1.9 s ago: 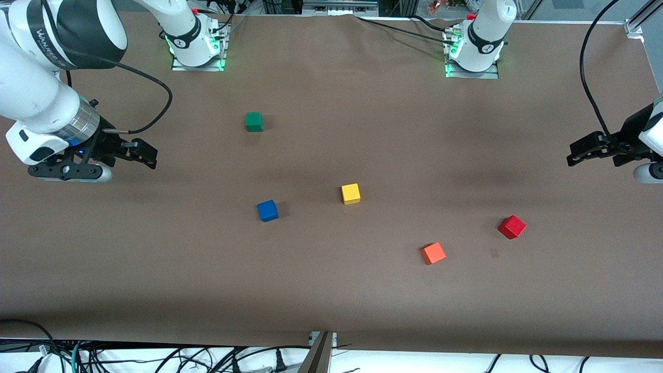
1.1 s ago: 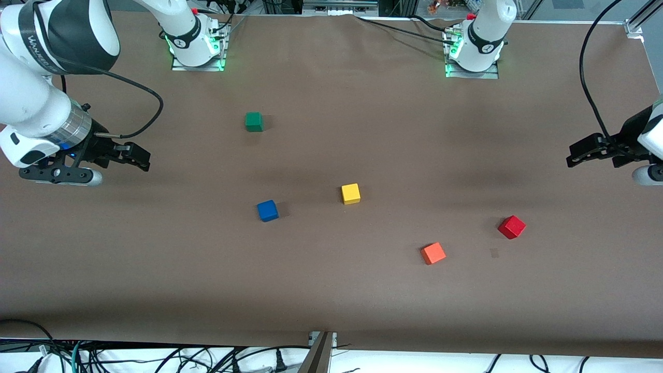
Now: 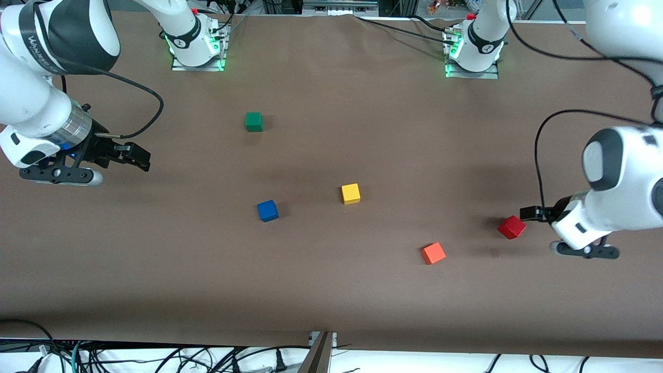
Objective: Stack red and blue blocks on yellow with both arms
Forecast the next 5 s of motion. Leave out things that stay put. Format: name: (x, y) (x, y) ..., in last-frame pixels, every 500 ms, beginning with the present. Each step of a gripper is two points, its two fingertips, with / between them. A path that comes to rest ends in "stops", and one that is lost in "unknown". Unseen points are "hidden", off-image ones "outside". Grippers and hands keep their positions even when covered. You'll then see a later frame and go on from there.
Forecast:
red block: (512, 227) (512, 227) (512, 227) (511, 227) (510, 228) hidden hidden (355, 188) stops
robot's left gripper: (523, 217)/(556, 221) (515, 230)/(542, 249) (500, 218)/(523, 236) (502, 213)/(524, 232) (502, 213)/(520, 229) (485, 219)/(500, 229) (392, 200)/(410, 204) (348, 180)/(365, 181) (346, 183)/(363, 183) (342, 184)/(359, 183) (338, 187)/(361, 185)
robot's right gripper: (109, 165)/(146, 168) (109, 165)/(146, 168) (110, 165)/(147, 168) (110, 165)/(147, 168) (110, 165)/(147, 168) (112, 165)/(149, 169) (113, 166)/(150, 169) (115, 166)/(151, 169) (116, 168)/(153, 171) (129, 166)/(166, 170) (132, 170)/(169, 174)

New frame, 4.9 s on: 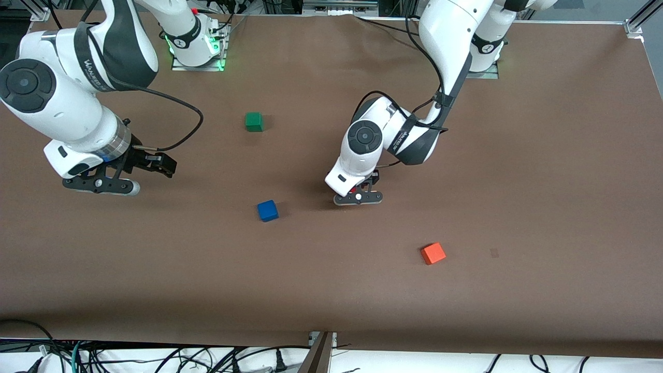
robot's left gripper: (340, 185)/(360, 184) (380, 208)/(413, 202) (516, 212)/(554, 210) (546, 200)/(584, 199) (566, 177)/(606, 175) (552, 156)/(593, 156) (552, 157)/(592, 157) (554, 160)/(595, 160) (552, 161)/(593, 161) (555, 162)/(596, 162) (556, 164)/(597, 164)
robot's right gripper: (132, 170)/(169, 174) (145, 162)/(182, 165) (165, 174)/(201, 173) (198, 204)/(229, 196) (227, 218)/(255, 209) (243, 224)/(270, 216) (251, 223)/(278, 216) (251, 223)/(278, 216) (248, 222)/(275, 216) (251, 220)/(277, 214) (253, 218)/(275, 214)

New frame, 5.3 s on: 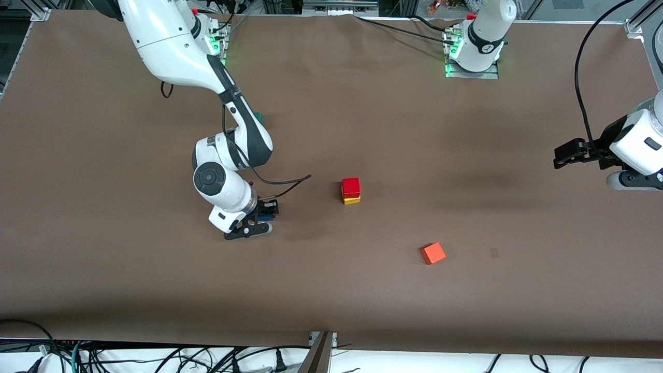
blue block: (267, 211) (267, 211) (267, 211) (267, 211) (267, 211) (267, 211) (267, 211) (268, 211) (285, 206) (302, 191) (319, 187)
robot's right gripper: (255, 219)/(272, 215) (256, 219)/(271, 216) (257, 218)/(272, 215) (258, 219)/(274, 215) (258, 219)/(274, 216) (258, 219)/(274, 216) (258, 219)/(274, 216) (258, 219)/(274, 216) (273, 213)/(290, 211) (288, 197)/(305, 195) (325, 174)/(344, 172)

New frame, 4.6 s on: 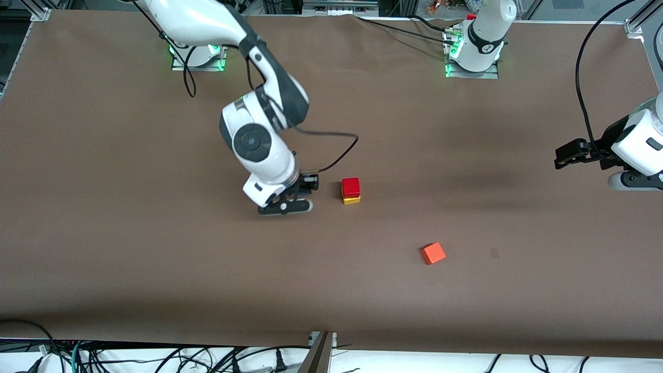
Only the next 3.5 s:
blue block: (305, 189) (322, 187) (339, 186) (353, 185) stops
robot's right gripper: (292, 192)/(310, 191) (331, 172)/(350, 171) (344, 179)/(362, 177) (346, 189)/(364, 186) (345, 191)/(364, 188) (337, 190)/(363, 186) (281, 180)/(317, 181) (190, 146)/(228, 151)

